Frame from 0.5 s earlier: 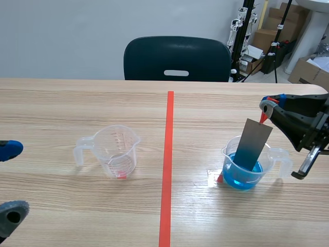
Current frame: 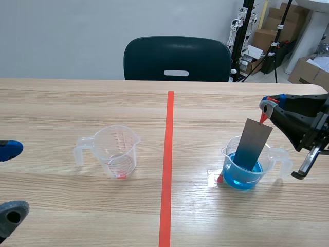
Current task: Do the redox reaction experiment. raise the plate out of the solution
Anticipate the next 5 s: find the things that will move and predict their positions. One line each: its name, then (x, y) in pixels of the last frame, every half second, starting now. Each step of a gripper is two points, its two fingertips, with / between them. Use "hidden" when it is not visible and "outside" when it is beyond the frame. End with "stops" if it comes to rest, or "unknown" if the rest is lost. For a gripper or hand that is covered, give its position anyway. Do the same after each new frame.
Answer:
metal plate with red tab: (251, 145) (251, 145) (251, 145) (254, 137) (256, 130) (259, 122) (261, 116) (264, 105) (266, 86) (269, 69) (277, 61)
robot's left gripper: (8, 147)/(11, 196) (8, 147)/(11, 196) (8, 147)/(11, 196) (8, 147)/(11, 196) (8, 147)/(11, 196) (8, 147)/(11, 196) (8, 146)/(12, 195) (58, 125)/(63, 134) (146, 117)/(146, 117) (178, 109)/(178, 109) (190, 98)/(190, 98)
robot's right gripper: (268, 103)/(269, 102) (268, 103)/(269, 102) (268, 103)/(269, 102) (266, 104)/(266, 103) (274, 85)/(274, 84) (277, 72)/(278, 71) (280, 57)/(281, 56) (284, 42)/(285, 41) (289, 11)/(290, 10) outside outside

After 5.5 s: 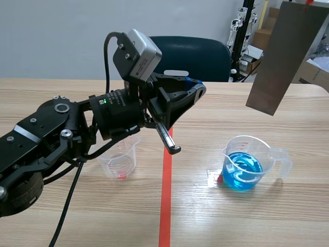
metal plate with red tab: (284, 54) (286, 56) (286, 62) stops
robot's left gripper: (197, 83)/(197, 83) (206, 82)/(206, 82) (212, 94)/(212, 94) stops

